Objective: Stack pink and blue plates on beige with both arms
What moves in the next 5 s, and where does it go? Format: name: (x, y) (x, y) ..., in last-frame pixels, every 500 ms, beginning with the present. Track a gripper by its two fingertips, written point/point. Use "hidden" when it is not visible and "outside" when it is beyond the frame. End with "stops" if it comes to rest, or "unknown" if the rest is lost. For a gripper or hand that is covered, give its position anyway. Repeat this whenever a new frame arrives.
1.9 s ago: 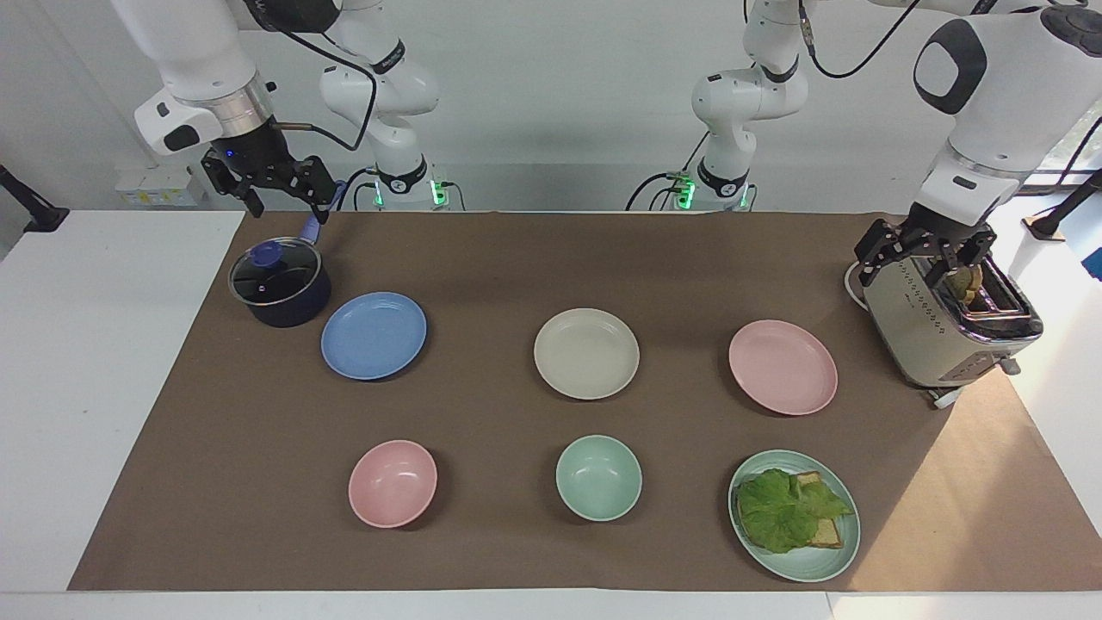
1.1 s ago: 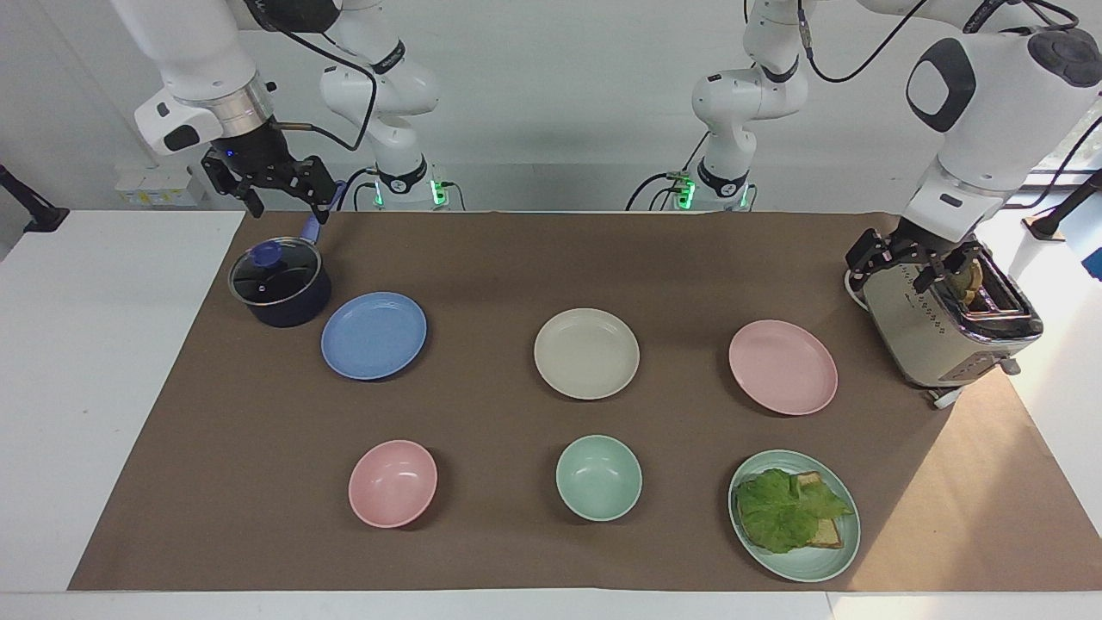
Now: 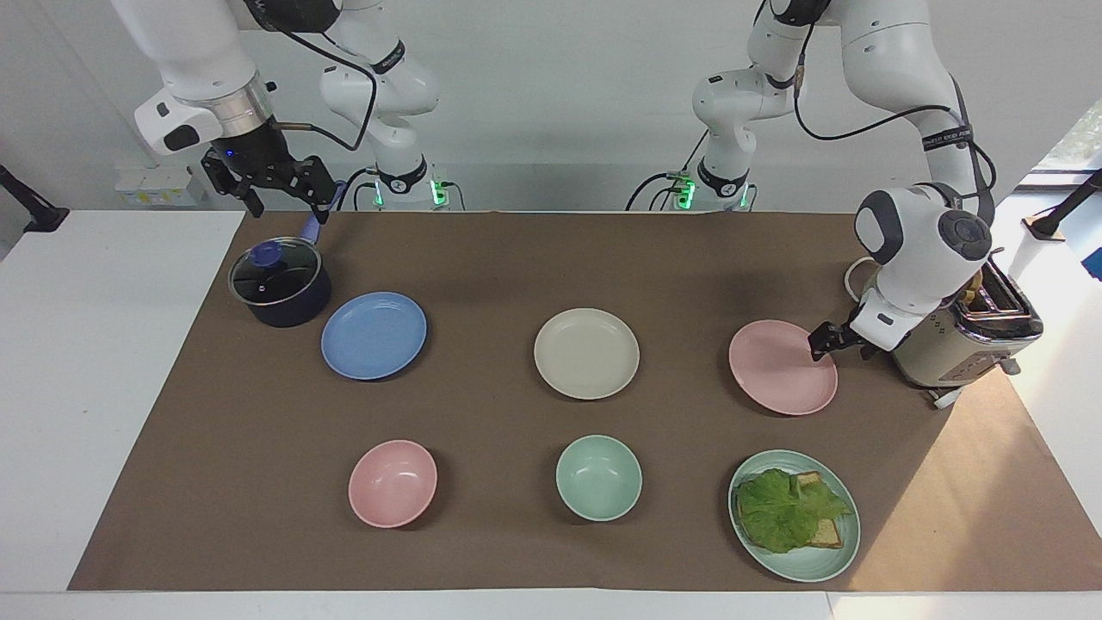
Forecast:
pink plate: (782, 367) (782, 367) (782, 367) (759, 350) (694, 334) (623, 332) (588, 344) stops
robot's left gripper: (819, 357)/(865, 355) (804, 352)/(846, 347) (807, 348)/(827, 345) (821, 332)/(823, 332) (774, 313)/(776, 312) (658, 313)/(660, 312) (634, 322)/(648, 320) (722, 348)/(768, 342) (819, 338)/(872, 337) (840, 288)/(900, 288) (847, 282)/(907, 281)
robot's right gripper: (261, 213)/(322, 219) (261, 213)/(321, 219) (261, 213)/(321, 219) (261, 213)/(321, 219) (261, 213)/(321, 219) (261, 213)/(321, 219) (259, 213)/(320, 219) (255, 222)/(316, 228) (262, 259)/(320, 263) (296, 318)/(347, 319) (296, 338)/(342, 338)

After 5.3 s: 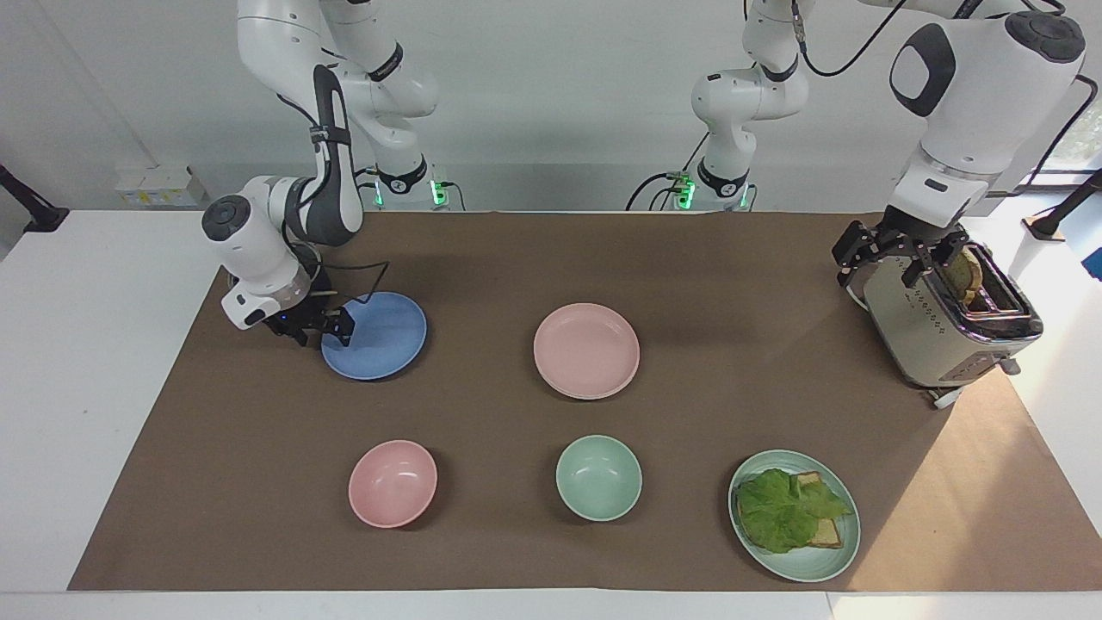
blue plate: (374, 334) (374, 338) (387, 341) (442, 339) (530, 339) (572, 340) (584, 347) stops
robot's right gripper: (305, 343)/(345, 343) (324, 346)/(333, 346) (326, 340)/(328, 340) (382, 338)/(385, 338) (483, 334)/(486, 334) (521, 336)/(523, 336) (533, 340)/(536, 340) (520, 336)/(552, 337) (429, 326)/(478, 332) (308, 282)/(362, 288) (252, 225)/(312, 234)

